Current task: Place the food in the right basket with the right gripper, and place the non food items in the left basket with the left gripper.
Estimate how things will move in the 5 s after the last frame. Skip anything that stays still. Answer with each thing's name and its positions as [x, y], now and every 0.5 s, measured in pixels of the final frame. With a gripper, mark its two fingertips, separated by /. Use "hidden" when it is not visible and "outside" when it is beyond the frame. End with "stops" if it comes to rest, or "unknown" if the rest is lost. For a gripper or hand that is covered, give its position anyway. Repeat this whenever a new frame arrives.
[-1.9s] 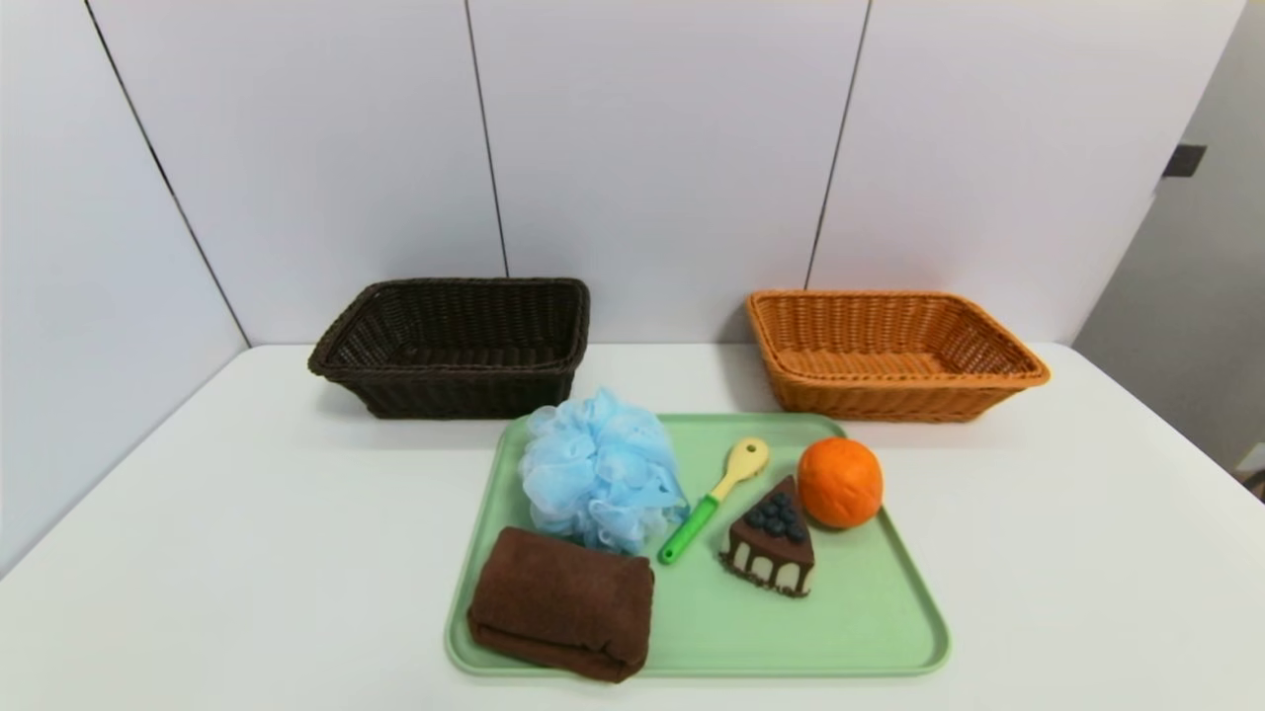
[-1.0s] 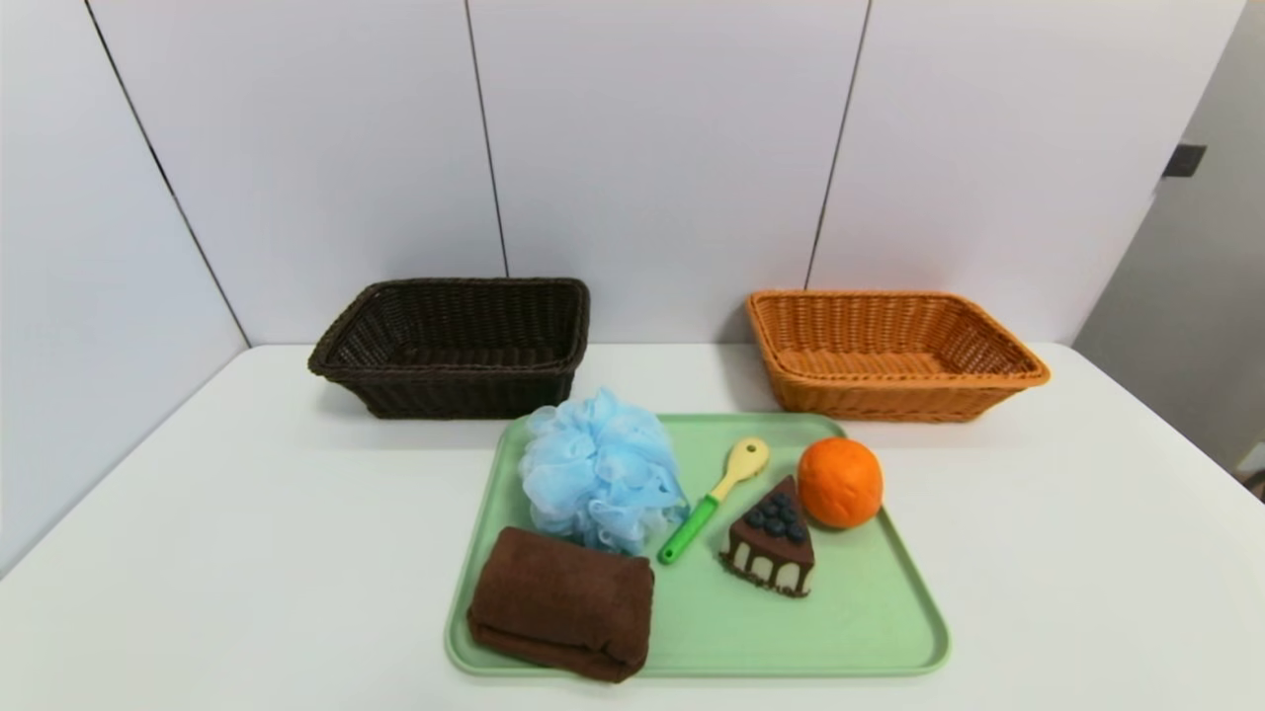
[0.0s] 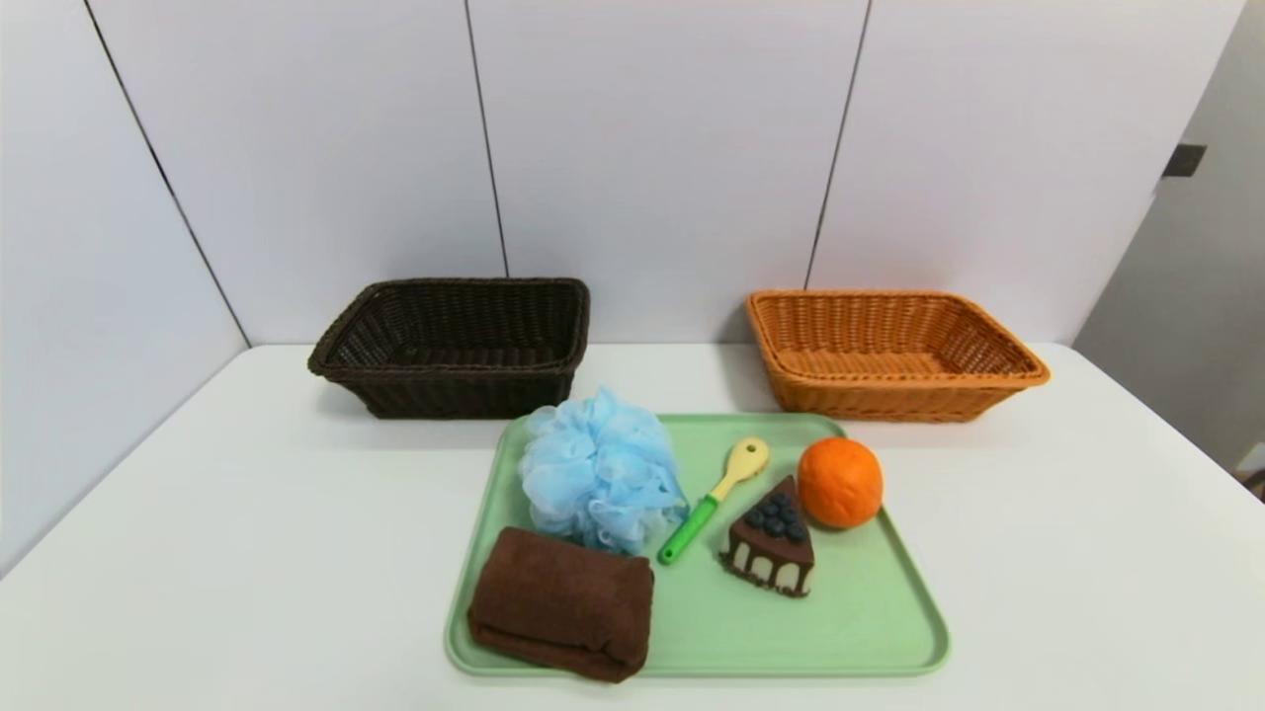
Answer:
robot's left gripper: outside outside outside/[118, 505] [163, 410]/[280, 412] [390, 411]/[496, 398] [515, 436]/[625, 431] [541, 452]/[643, 456] [554, 470]/[652, 474] [552, 471]/[651, 475] [556, 469]/[646, 473] [584, 470]/[616, 471]
robot's right gripper: outside outside outside [1143, 497]/[1248, 458] [1040, 481]/[1129, 432] [1020, 491]/[1108, 443] [1019, 507]/[1107, 458] [1020, 516]/[1107, 466] [1020, 521]/[1107, 470] stops

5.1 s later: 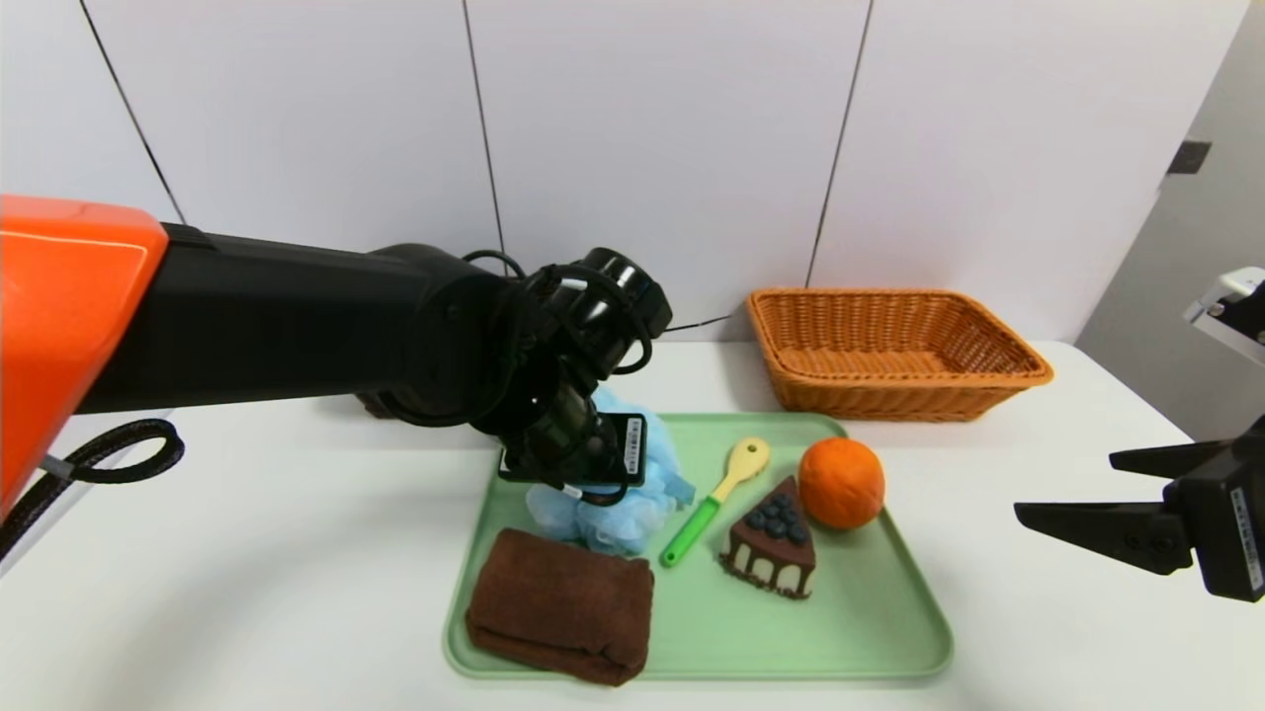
blue bath pouf: [603, 472] [603, 429] [566, 350] [472, 281] [410, 277] [409, 305] [407, 332] stops
robot's left gripper: [588, 467]/[611, 468] [592, 432]/[605, 432] [561, 344]/[573, 343] [423, 265]/[434, 264] [382, 282]/[391, 281] [366, 311]/[407, 307] [344, 300]/[415, 292] [351, 257]/[444, 245] [451, 324]/[551, 321] [487, 407]/[547, 489] [525, 476]/[532, 600]
robot's right gripper: [1026, 526]/[1113, 474] [1027, 526]/[1115, 474] [1028, 528]/[1115, 476] [1027, 528]/[1114, 476] [1026, 535]/[1112, 483] [1027, 537]/[1113, 484] [1028, 538]/[1114, 486] [1032, 540]/[1119, 487] [1041, 543]/[1128, 488] [1045, 553]/[1131, 496] [1042, 570]/[1128, 512]

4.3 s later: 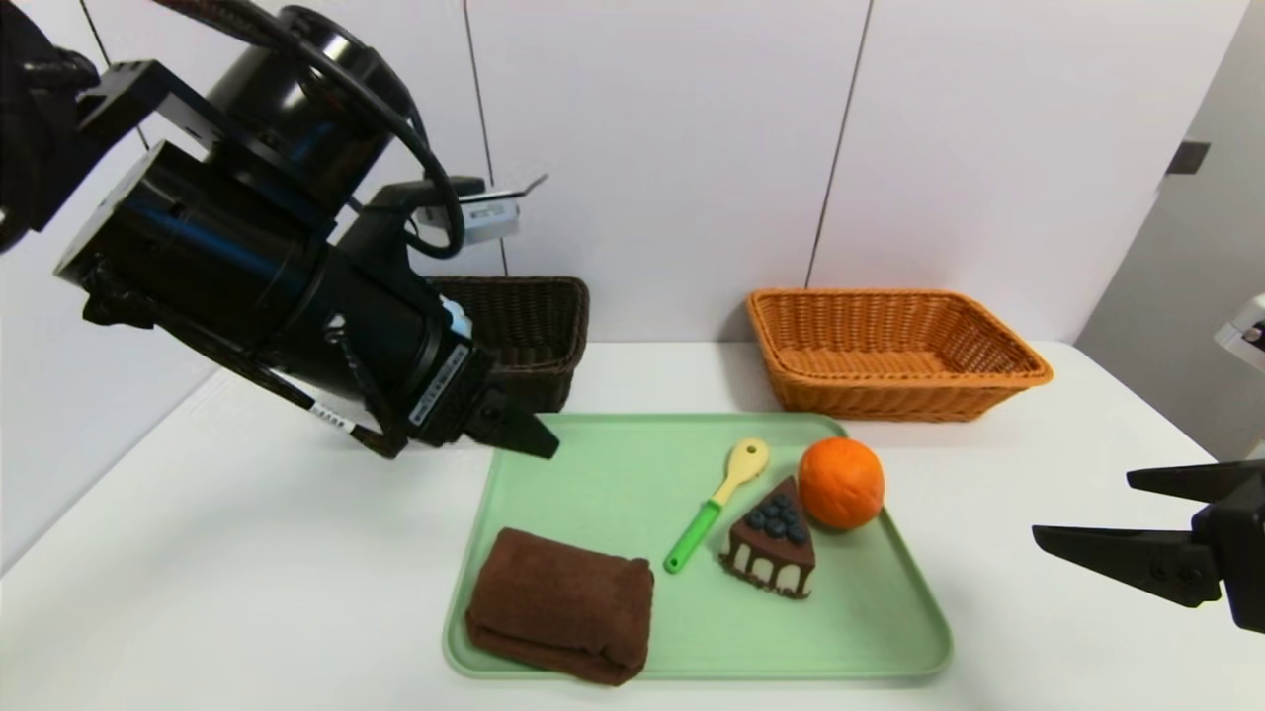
folded brown towel: [561, 604] [561, 604] [561, 604] [561, 604] [561, 604] [561, 612] [575, 550] [569, 400] [518, 278] [511, 297] [512, 314]
robot's left gripper: [471, 390]/[551, 446] [509, 444]/[531, 557] [559, 513]/[562, 641] [578, 528]/[585, 649] [574, 544]/[580, 664] [575, 573]/[578, 628] [589, 532]/[591, 547] [591, 366]/[600, 374] [519, 256]/[530, 260] [510, 272]/[520, 274] [514, 295]/[523, 298]
robot's right gripper: [1045, 549]/[1131, 493] [1043, 565]/[1129, 508] [1040, 573]/[1126, 515] [1042, 573]/[1128, 517] [1042, 576]/[1128, 520] [1041, 576]/[1128, 520] [1041, 577]/[1127, 521] stops

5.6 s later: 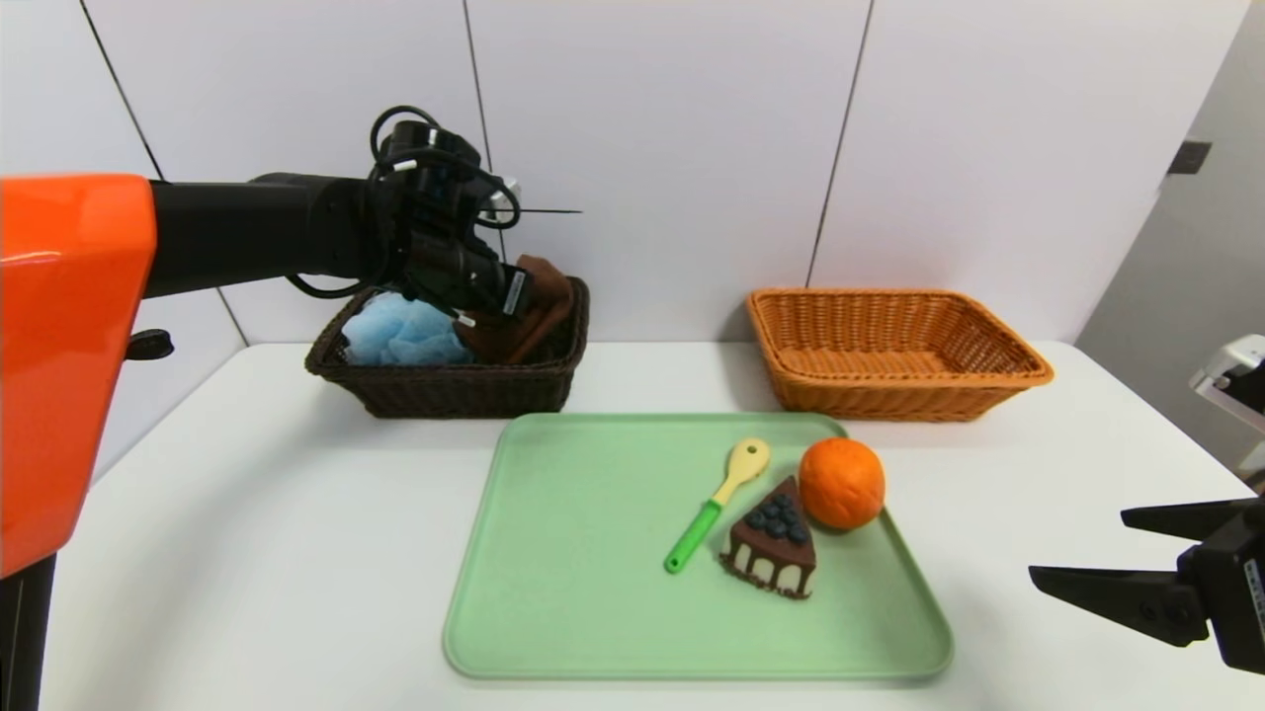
folded brown towel: [514, 320] [526, 336] [530, 342] hidden hidden hidden hidden hidden hidden [530, 342] [530, 342]
robot's left gripper: [503, 293]/[533, 301] [487, 281]/[543, 296] [476, 254]/[549, 264] [532, 274]/[628, 281] [598, 392]/[706, 424] [615, 435]/[723, 477] [604, 437]/[716, 494] [570, 433]/[681, 504] [566, 436]/[677, 507] [561, 431]/[673, 502] [550, 433]/[662, 505]
robot's right gripper: [1041, 589]/[1126, 531] [1042, 589]/[1127, 532] [1046, 587]/[1131, 529] [1054, 588]/[1139, 529] [1055, 587]/[1140, 529] [1058, 591]/[1144, 532] [1047, 542]/[1137, 503] [950, 553]/[1039, 523] [846, 551]/[944, 531] [762, 537]/[874, 537] [734, 523]/[843, 537]

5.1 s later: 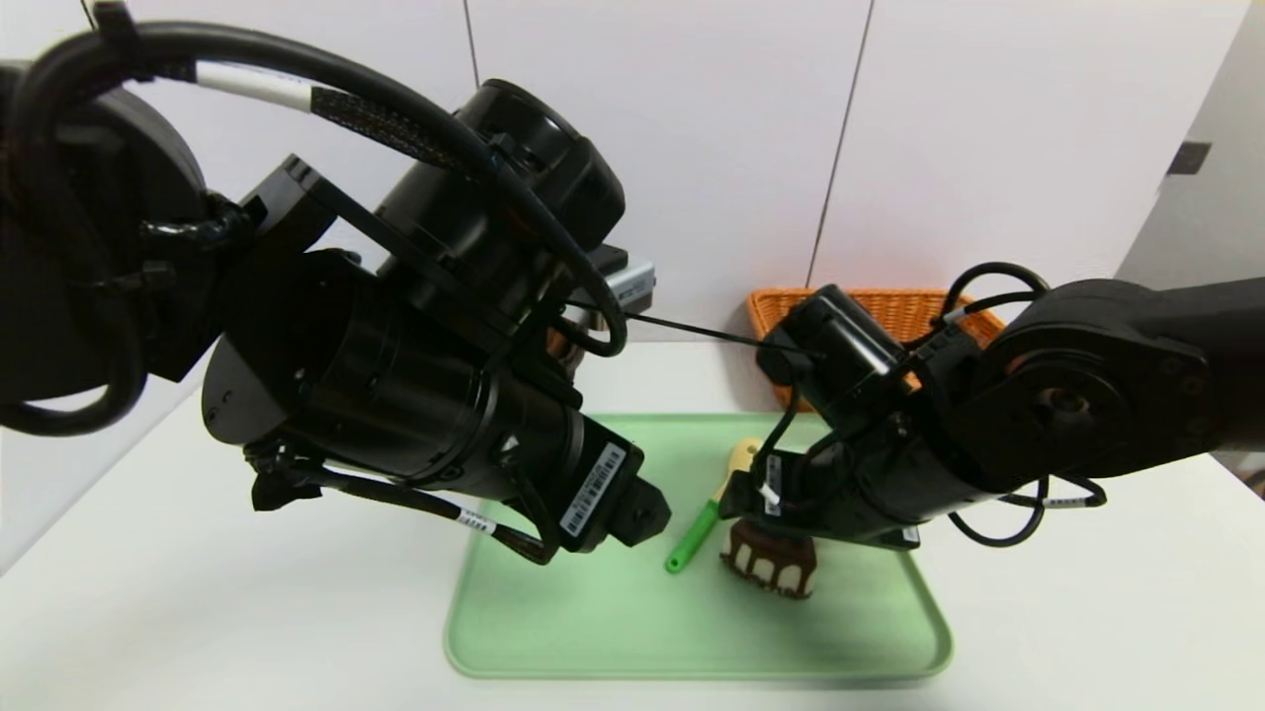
chocolate cake slice: [771, 541] [780, 541] [786, 524] [834, 424] [887, 318] [907, 278] [907, 290] [904, 311] [915, 332] [965, 356] [973, 357]
robot's left gripper: [549, 434]/[660, 506] [547, 436]/[658, 508] [547, 436]/[658, 508] [545, 435]/[656, 507] [546, 433]/[658, 504] [546, 430]/[657, 500] [546, 430]/[657, 500] [546, 433]/[657, 503] [547, 433]/[657, 503] [546, 432]/[657, 502] [556, 416]/[668, 482]
robot's right gripper: [733, 525]/[842, 539] [744, 544]/[815, 552] [758, 531]/[808, 536] [796, 434]/[847, 440] [872, 305]/[921, 309] [880, 301]/[921, 284] [898, 317]/[927, 291] [898, 338]/[922, 309] [887, 354]/[920, 315] [882, 352]/[928, 299] [905, 320]/[980, 279]

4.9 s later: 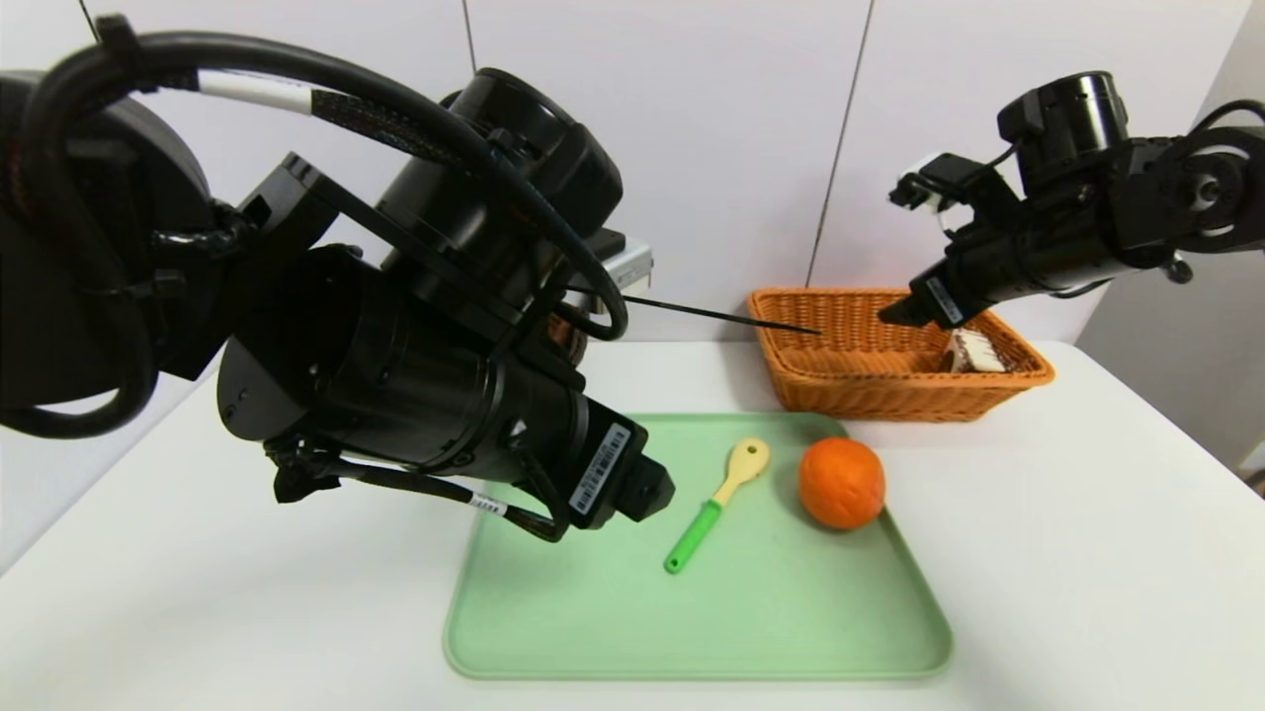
green-handled wooden spoon: [718, 504] [718, 504] [718, 504] [718, 504] [718, 504] [718, 504] [718, 504] [718, 504] [705, 497] [700, 466] [637, 369]
robot's left gripper: [553, 417]/[665, 482] [586, 410]/[698, 471] [637, 428]/[742, 487] [674, 437]/[774, 486] [660, 468]/[747, 521] [660, 468]/[747, 518] [663, 469]/[750, 515] [673, 477]/[739, 513] [701, 493]/[707, 496] [698, 468]/[705, 471] [648, 372]/[655, 376]
robot's right gripper: [892, 322]/[957, 274] [940, 354]/[1033, 332] [983, 421]/[1091, 409] [1017, 455]/[1130, 444] [1036, 471]/[1151, 460] [1041, 479]/[1156, 468] stops

